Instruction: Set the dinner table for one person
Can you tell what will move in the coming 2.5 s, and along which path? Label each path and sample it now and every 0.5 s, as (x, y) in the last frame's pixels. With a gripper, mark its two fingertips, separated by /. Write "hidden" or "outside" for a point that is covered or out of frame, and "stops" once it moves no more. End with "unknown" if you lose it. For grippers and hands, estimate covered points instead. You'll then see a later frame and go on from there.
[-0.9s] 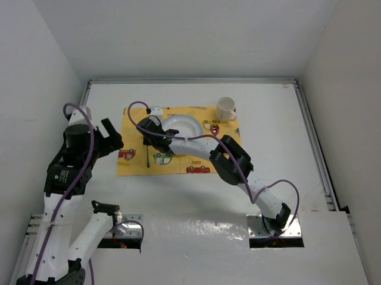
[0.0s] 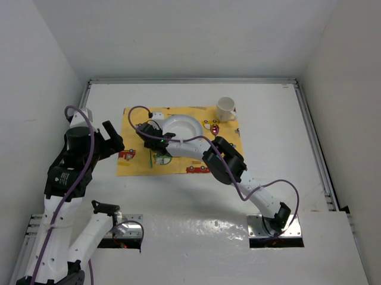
robot's left gripper: (100, 145)/(122, 138) (100, 145)/(122, 138) (101, 146)/(123, 139) (102, 144)/(124, 137) (97, 135)/(121, 129) (94, 132)/(119, 126)
robot's right gripper: (149, 139)/(150, 139) (148, 138)/(149, 139) (147, 139)/(153, 139) (159, 121)/(174, 120) (242, 130)/(268, 131) (262, 136)/(290, 139)

